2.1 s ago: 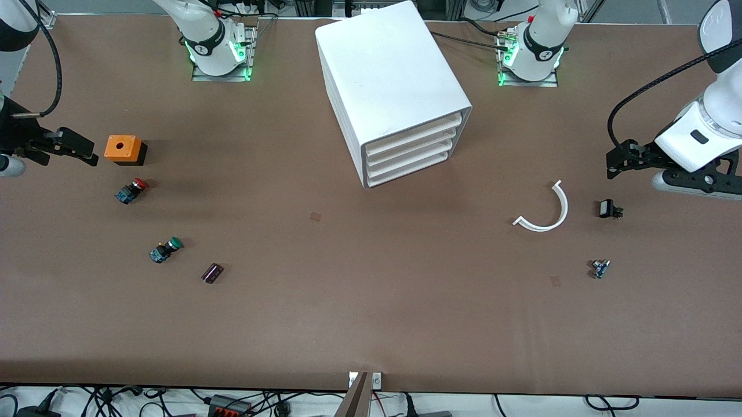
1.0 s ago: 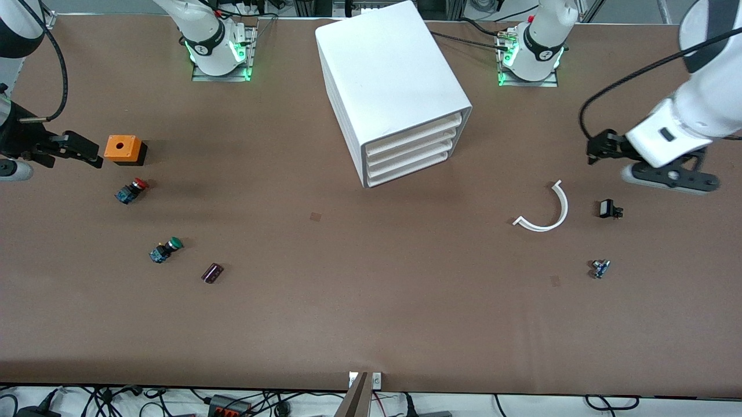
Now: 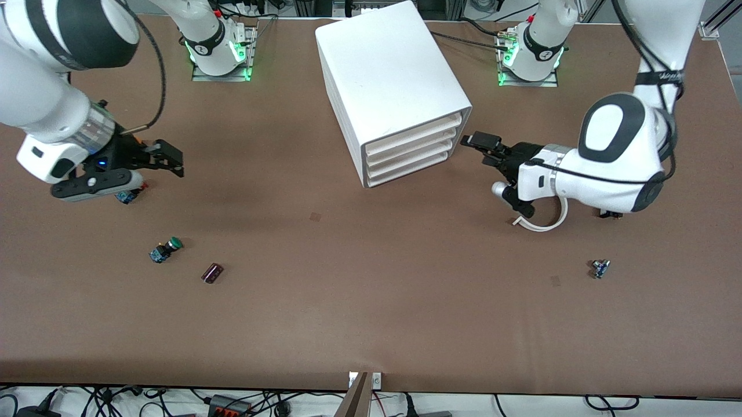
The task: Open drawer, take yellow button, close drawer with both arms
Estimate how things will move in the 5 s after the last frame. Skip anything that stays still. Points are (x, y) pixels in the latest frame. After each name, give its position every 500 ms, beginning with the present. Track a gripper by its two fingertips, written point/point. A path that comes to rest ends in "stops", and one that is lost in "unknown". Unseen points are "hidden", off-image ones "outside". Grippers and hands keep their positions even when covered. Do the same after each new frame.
white cabinet drawer: (397, 81) (397, 81) (397, 81) (397, 84) (402, 98) (406, 108) (410, 118) (414, 127) stops
yellow push button: hidden hidden hidden hidden (407, 123) (410, 132) (414, 141) (417, 149) hidden hidden hidden
robot's left gripper: (462, 141)/(482, 159) (443, 142)/(447, 155) (430, 131)/(430, 142) (426, 129)/(426, 133) (432, 137)/(432, 141) (442, 167)/(442, 171) (461, 176)/(466, 191) (507, 183)/(530, 200) (547, 190)/(583, 196) (549, 193)/(585, 195) (556, 195)/(592, 196)
robot's right gripper: (137, 183)/(179, 174) (166, 188)/(207, 177) (165, 191)/(206, 180) (174, 197)/(215, 185) (201, 202)/(241, 187) (231, 217)/(270, 200) (289, 205)/(328, 186) (353, 181)/(390, 164) (395, 178)/(430, 163) (403, 169)/(437, 156) (403, 167)/(431, 157)

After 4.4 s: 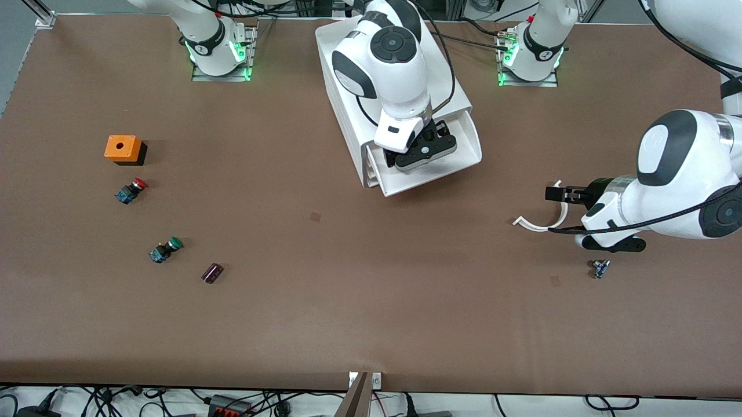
white cabinet drawer: (414, 127) (414, 127) (414, 127) (414, 127) (414, 127) (414, 127) (413, 126) (406, 108) (399, 88) (397, 81) (397, 81)
yellow push button: hidden hidden hidden hidden hidden (274, 210) (243, 217) (239, 210) (242, 213) (249, 220) (248, 222)
robot's left gripper: (547, 192)/(584, 194) (555, 195)/(592, 196) (555, 198)/(592, 199) (554, 201)/(591, 201) (535, 218)/(572, 213) (464, 217)/(498, 209) (426, 195)/(459, 188) (412, 170)/(445, 164) (404, 155)/(437, 149) (401, 150)/(434, 145) (431, 174)/(465, 172)
robot's right gripper: (403, 170)/(437, 156) (403, 168)/(432, 157) (407, 164)/(423, 158) (409, 163)/(425, 157) (338, 195)/(356, 193) (257, 228)/(274, 225) (237, 232)/(252, 228) (231, 223)/(244, 218) (236, 225)/(249, 220) (239, 234)/(256, 228) (212, 239)/(246, 229)

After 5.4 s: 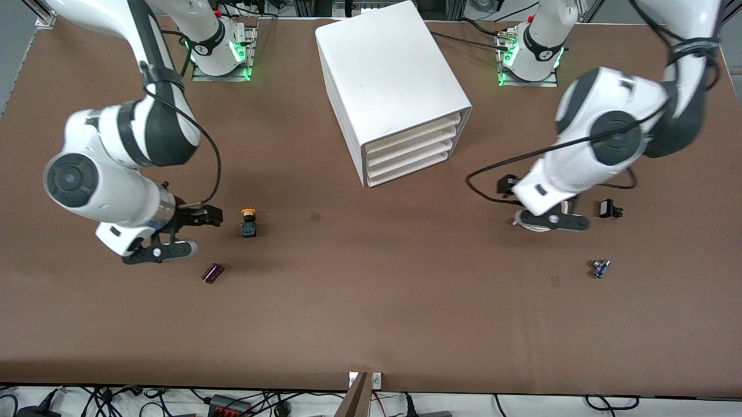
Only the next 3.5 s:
robot's left gripper: (506, 194)/(544, 198) (592, 183)/(637, 192) (620, 183)/(666, 190) (619, 164)/(665, 171) (614, 156)/(660, 164) stops
robot's right gripper: (177, 228)/(215, 223) (137, 217)/(178, 214) (88, 212)/(133, 213) (41, 200)/(83, 204) (26, 184)/(71, 189) (32, 164)/(77, 168) (43, 150)/(87, 154) (44, 151)/(88, 154)

